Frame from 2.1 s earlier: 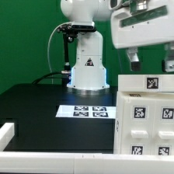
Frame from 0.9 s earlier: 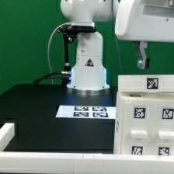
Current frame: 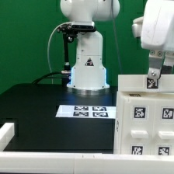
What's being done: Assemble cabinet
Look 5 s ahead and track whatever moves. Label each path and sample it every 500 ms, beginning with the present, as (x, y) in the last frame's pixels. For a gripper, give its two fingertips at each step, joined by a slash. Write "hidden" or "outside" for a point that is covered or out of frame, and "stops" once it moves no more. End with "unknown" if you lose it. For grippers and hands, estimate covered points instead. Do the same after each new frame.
white cabinet top with markers: (152, 83) (152, 84) (152, 84) (152, 86) (149, 86) (151, 87) stops
gripper: (157, 76)/(166, 74) (153, 83)/(163, 81) (149, 82)/(165, 82) (139, 81)/(168, 84) (136, 81)/(167, 85) (137, 82)/(160, 86) (146, 81)/(151, 84) (149, 81)/(150, 85) (146, 68)/(172, 71) (143, 70)/outside (140, 71)/outside

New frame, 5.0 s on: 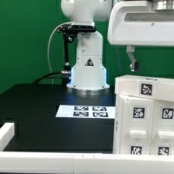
gripper: (140, 71)/outside (147, 68)/outside (154, 71)/(168, 74) (144, 78)/(161, 78) (140, 80)/(161, 78) (140, 84)/(161, 82) (139, 83)/(161, 83) (135, 82)/(165, 86) (136, 81)/(165, 86) (141, 81)/(160, 87) (146, 82)/(156, 87)

